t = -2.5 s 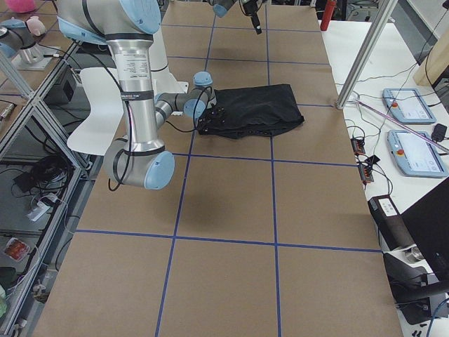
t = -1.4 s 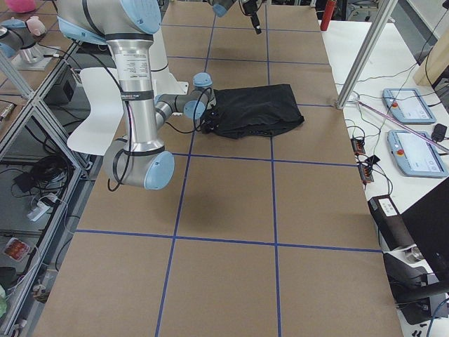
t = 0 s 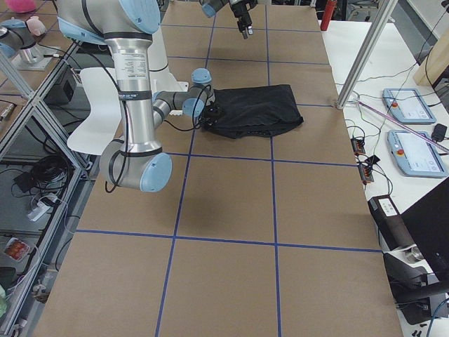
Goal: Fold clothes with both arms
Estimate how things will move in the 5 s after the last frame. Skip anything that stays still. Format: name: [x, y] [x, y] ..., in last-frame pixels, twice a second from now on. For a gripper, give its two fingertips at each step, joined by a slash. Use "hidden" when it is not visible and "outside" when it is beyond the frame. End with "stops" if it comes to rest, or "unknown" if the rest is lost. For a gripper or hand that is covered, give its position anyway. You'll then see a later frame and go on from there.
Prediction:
robot's left gripper: [247, 39]/[251, 35] [219, 56]/[225, 52] [209, 73]/[215, 71] [202, 82]/[208, 82] [199, 87]/[204, 87] [200, 89]/[204, 90] [200, 90]/[203, 91] [199, 91]/[199, 91] [196, 86]/[196, 86] [194, 76]/[194, 76] [214, 66]/[214, 66]
robot's right gripper: [214, 126]/[213, 127] [211, 125]/[210, 126] [210, 124]/[209, 125] [210, 124]/[209, 125] [210, 124]/[209, 125] [210, 124]/[209, 125] [210, 124]/[210, 125] [210, 124]/[210, 124] [210, 120]/[209, 121] [208, 114]/[207, 114] [226, 109]/[225, 109]

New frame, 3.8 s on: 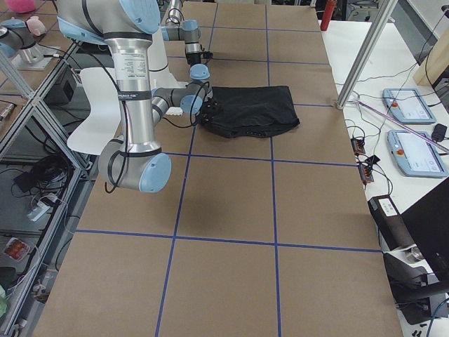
black garment: [250, 111] [252, 111] [254, 110] [256, 110] [260, 110] [264, 110] stops
robot's left gripper: [197, 89]/[197, 89] [194, 79]/[194, 79] [206, 69]/[206, 69] [231, 66]/[231, 66] [253, 71]/[253, 71] [274, 73]/[276, 74] [279, 68]/[286, 68] [274, 56]/[278, 57] [266, 34]/[263, 38] [263, 12]/[257, 18] [261, 1]/[255, 7]
robot's right gripper: [210, 122]/[210, 122] [208, 116]/[207, 117] [218, 110]/[217, 110] [244, 109]/[243, 109] [268, 109]/[267, 109] [289, 112]/[286, 113] [304, 106]/[291, 113] [311, 112]/[298, 122] [301, 152]/[294, 168] [282, 199]/[282, 220] [266, 222]/[269, 247]

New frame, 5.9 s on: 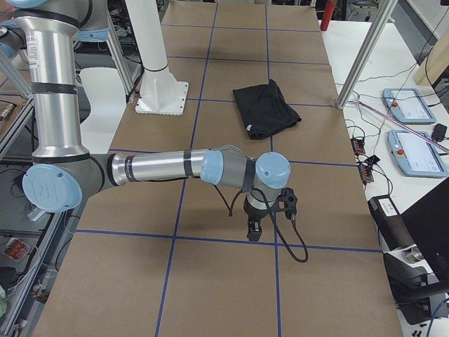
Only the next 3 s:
robot's right gripper: [249, 210]/[250, 236] [246, 207]/[246, 233] [243, 208]/[241, 233] stops

